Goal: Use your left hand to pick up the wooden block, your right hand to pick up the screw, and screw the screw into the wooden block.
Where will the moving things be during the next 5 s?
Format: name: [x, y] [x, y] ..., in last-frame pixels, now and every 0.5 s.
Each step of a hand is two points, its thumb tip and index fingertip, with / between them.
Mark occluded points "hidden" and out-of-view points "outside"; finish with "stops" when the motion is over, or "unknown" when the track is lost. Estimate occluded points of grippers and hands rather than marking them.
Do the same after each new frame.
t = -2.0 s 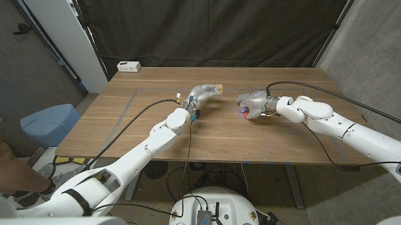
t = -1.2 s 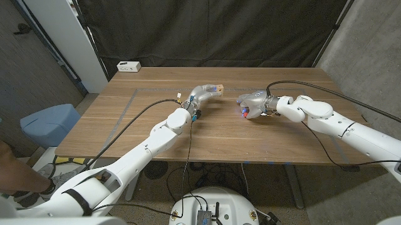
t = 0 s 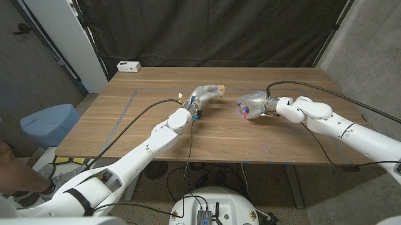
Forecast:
wooden block with holes: [221, 91] [221, 91] [221, 91] [222, 91] [222, 91] [223, 91] [224, 91] [225, 91] [226, 91] [228, 91] [231, 90]
red-headed screw: [246, 114] [246, 114] [246, 113] [246, 111] [247, 108] [248, 104] [248, 100] [249, 96] [249, 90] [250, 85] [251, 79]
left robot hand: [221, 94]/[217, 89] [221, 94]/[218, 89] [222, 94]/[218, 89] [222, 94]/[219, 89] [223, 94]/[219, 89] [223, 94]/[220, 89] [224, 94]/[221, 89] [226, 94]/[222, 89] [226, 94]/[223, 89] [228, 94]/[225, 89] [231, 94]/[228, 88]
right robot hand: [247, 118]/[244, 112] [247, 117]/[244, 111] [247, 116]/[244, 110] [247, 114]/[245, 108] [247, 111]/[246, 105] [248, 108]/[247, 101] [248, 103]/[248, 97] [248, 99]/[249, 92] [248, 94]/[249, 87] [248, 87]/[251, 82] [248, 82]/[252, 76]

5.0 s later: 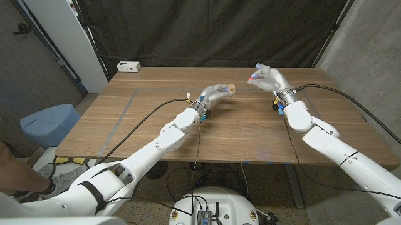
wooden block with holes: [231, 90] [234, 89] [236, 88] [239, 89] [241, 89] [242, 89] stops
red-headed screw: [251, 79] [251, 74] [252, 72] [250, 72] [248, 71] [247, 71] [247, 72] [247, 73] stops
left robot hand: [231, 94]/[228, 88] [235, 92]/[231, 88] [237, 92]/[233, 87] [241, 92]/[237, 87] [242, 92]/[239, 88] stops
right robot hand: [248, 82]/[252, 76] [248, 77]/[253, 72] [249, 74]/[253, 69] [246, 74]/[251, 70] [244, 73]/[249, 70] [244, 72]/[249, 69] [244, 73]/[249, 70] [244, 74]/[250, 71] stops

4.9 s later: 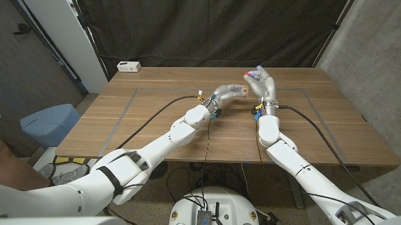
red-headed screw: [247, 75] [247, 76] [247, 77] [247, 78] [247, 80] [248, 81] [248, 82] [249, 82] stops
right robot hand: [244, 76]/[250, 73] [244, 77]/[250, 74] [244, 78]/[249, 75] [243, 80]/[249, 76] [243, 81]/[249, 78] [244, 82]/[250, 79] [245, 83]/[250, 79] [246, 83]/[251, 80] stops

